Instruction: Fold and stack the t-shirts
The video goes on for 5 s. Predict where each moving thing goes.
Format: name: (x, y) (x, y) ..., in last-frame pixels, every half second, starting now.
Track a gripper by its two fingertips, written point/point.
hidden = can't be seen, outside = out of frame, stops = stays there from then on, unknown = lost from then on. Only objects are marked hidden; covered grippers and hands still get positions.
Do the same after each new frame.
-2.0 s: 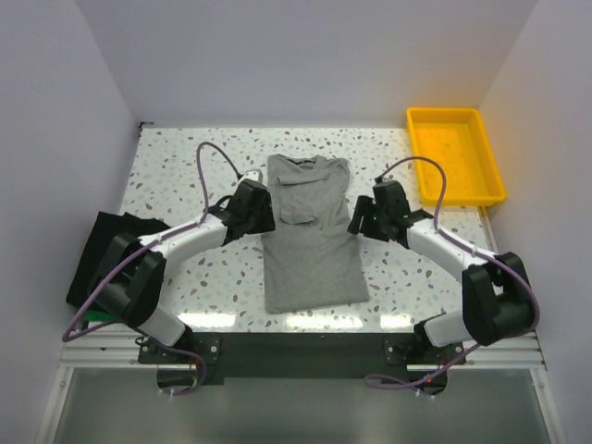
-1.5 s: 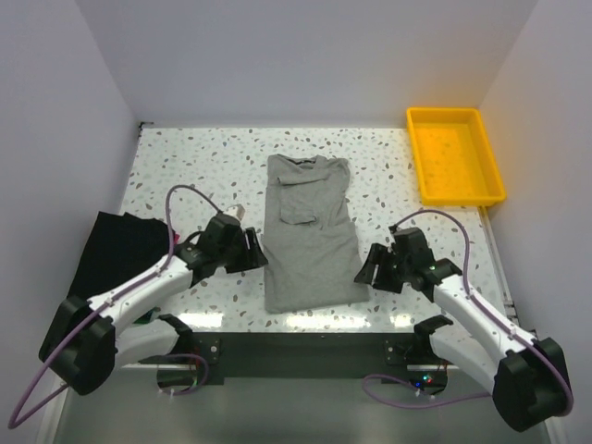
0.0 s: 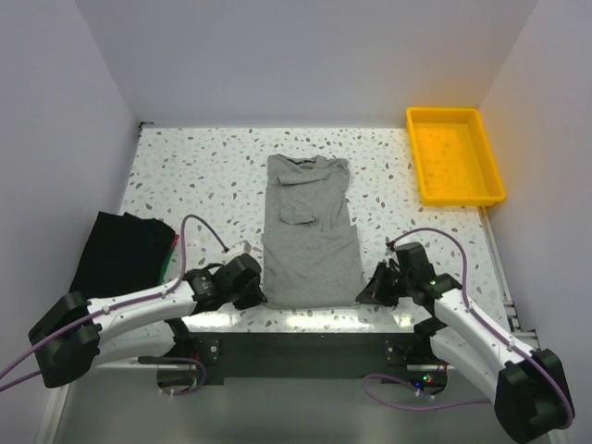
gray t-shirt: (312, 235) (314, 246) (312, 225) (312, 209) (310, 195) (310, 192) (312, 192) (317, 213) (323, 237) (325, 243) (325, 243)
robot's left gripper: (265, 300)/(265, 300) (267, 313)/(267, 313) (273, 244)/(273, 244) (275, 180)/(275, 180) (258, 156)/(269, 150) (273, 154)/(276, 152) (305, 197)/(305, 197) (305, 221)/(306, 221) (296, 251)/(298, 250) (256, 237)/(268, 232) (140, 249)/(156, 221)
robot's right gripper: (358, 300)/(358, 300) (362, 309)/(362, 309) (353, 247)/(353, 247) (341, 180)/(342, 180) (340, 148)/(349, 153) (332, 163)/(339, 166) (330, 193)/(336, 195) (334, 210)/(341, 211) (340, 245)/(348, 247) (341, 239)/(356, 241) (326, 235)/(343, 236)

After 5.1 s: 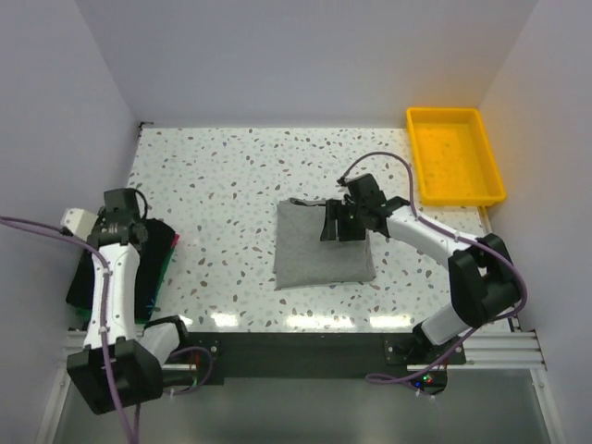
stack of folded black, red and green t-shirts: (120, 266) (121, 265) (126, 261) (161, 239) (195, 221) (221, 204) (230, 195) stops
robot's left gripper: (117, 265)/(128, 235) (123, 291)/(129, 263) (130, 285)/(138, 258) (164, 258)/(175, 233) (193, 244)/(205, 221) (226, 222)/(232, 197) (226, 221)/(235, 192) (235, 218)/(262, 205) (259, 243)/(289, 242) (269, 242)/(299, 243) (278, 249)/(306, 251)
robot's right gripper: (322, 239)/(339, 239) (316, 243)/(333, 243) (316, 246)/(332, 245) (316, 246)/(333, 246) (317, 246)/(334, 245) (319, 248)/(336, 246) (320, 243)/(338, 241) (344, 218)/(364, 221) (357, 235)/(378, 239) (366, 244)/(368, 244) (377, 245)/(378, 245)

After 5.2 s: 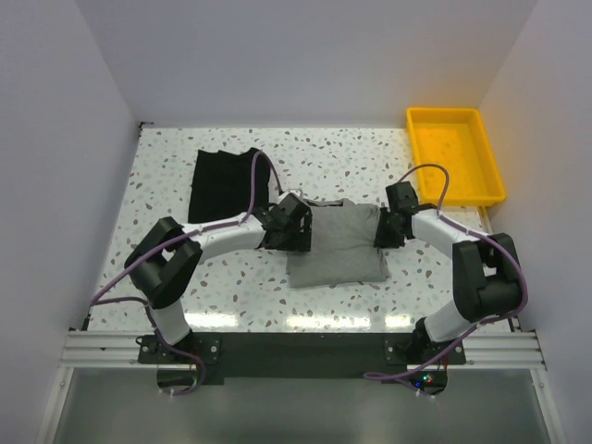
gray t-shirt: (337, 244) (337, 244) (337, 243) (336, 242) (334, 233) (314, 207) (280, 180) (249, 174) (236, 185) stops
robot's left gripper: (282, 246)/(307, 247) (284, 240)/(305, 240) (298, 236)/(311, 235) (306, 237)/(307, 237) (305, 223)/(305, 223) (304, 199)/(304, 199) (268, 163)/(269, 163) (223, 149)/(224, 149) (206, 170)/(207, 170) (191, 165)/(215, 158) (233, 173)/(252, 170)
robot's right gripper: (376, 244)/(381, 246) (366, 238)/(384, 243) (363, 237)/(371, 240) (361, 240)/(361, 240) (355, 218)/(355, 218) (348, 191)/(349, 191) (311, 160)/(311, 160) (263, 154)/(264, 154) (261, 171)/(264, 172) (279, 183)/(302, 187) (277, 188)/(301, 191)

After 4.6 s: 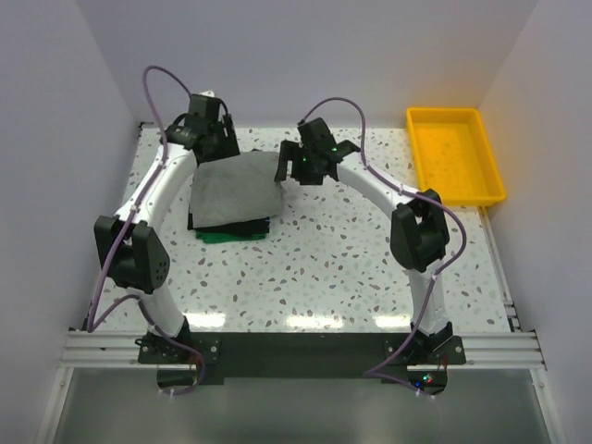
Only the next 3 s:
gray t-shirt: (236, 189) (238, 190) (228, 190) (202, 194) (179, 197) stops
stack of folded black, red and green t-shirts: (230, 195) (230, 195) (223, 197) (199, 203) (179, 208) stops
robot's left gripper: (211, 157)/(234, 152) (236, 185)/(254, 182) (226, 191)/(244, 185) (190, 195)/(209, 188) (163, 201)/(186, 192) (210, 183)/(243, 177) (265, 225)/(295, 227)
robot's right gripper: (276, 180)/(300, 183) (280, 194)/(305, 197) (283, 199)/(308, 202) (285, 203)/(310, 206) (285, 204)/(310, 207) (290, 191)/(318, 193) (322, 211)/(352, 212)

